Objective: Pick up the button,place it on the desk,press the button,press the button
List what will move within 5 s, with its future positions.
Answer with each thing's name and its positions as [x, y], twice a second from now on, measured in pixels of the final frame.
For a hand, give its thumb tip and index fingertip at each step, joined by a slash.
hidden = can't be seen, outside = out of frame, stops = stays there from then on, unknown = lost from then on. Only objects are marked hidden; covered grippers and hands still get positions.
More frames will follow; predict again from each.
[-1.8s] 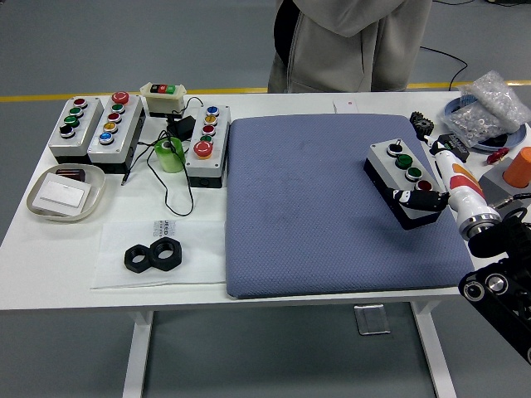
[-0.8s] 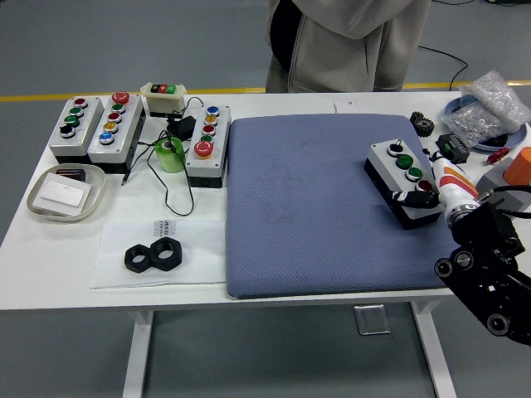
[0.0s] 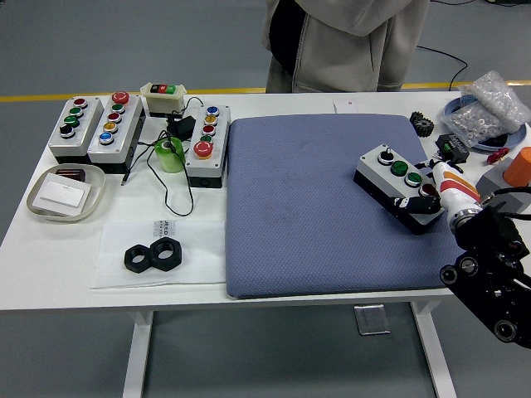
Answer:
grey four-button control box: [399, 188] [374, 199] [355, 201] [338, 225] [337, 238] stops
white and black robot hand: [391, 201]/[416, 166] [372, 217]/[385, 172] [358, 222]/[356, 173] [347, 244]/[332, 195] [346, 257]/[328, 209] [350, 257]/[327, 202] [350, 240]/[331, 173] [360, 212]/[349, 138] [402, 178]/[397, 125] [402, 216]/[382, 198] [391, 230]/[372, 214]

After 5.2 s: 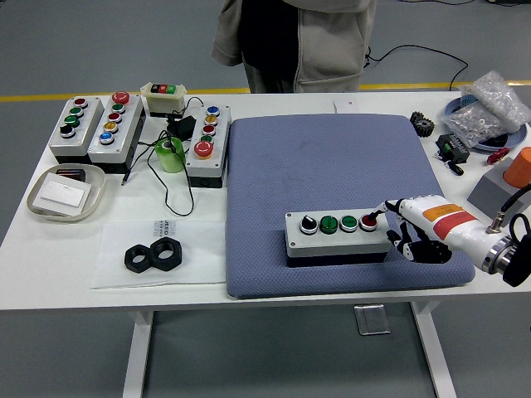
white and black robot hand: [388, 233]/[369, 217] [387, 237]/[370, 220] [384, 235]/[366, 218] [373, 228]/[352, 213] [366, 236]/[348, 221] [367, 240]/[348, 223] [387, 195]/[367, 177] [425, 151]/[432, 101] [500, 136]/[492, 100] [508, 142]/[500, 114] [507, 149]/[496, 120]
human hand: outside outside outside [161, 7]/[161, 23] [177, 4]/[179, 14] [241, 70]/[229, 69] [121, 32]/[121, 54] [250, 53]/[246, 65] [248, 66]/[244, 92] [265, 116]/[264, 137] [312, 177]/[286, 196]

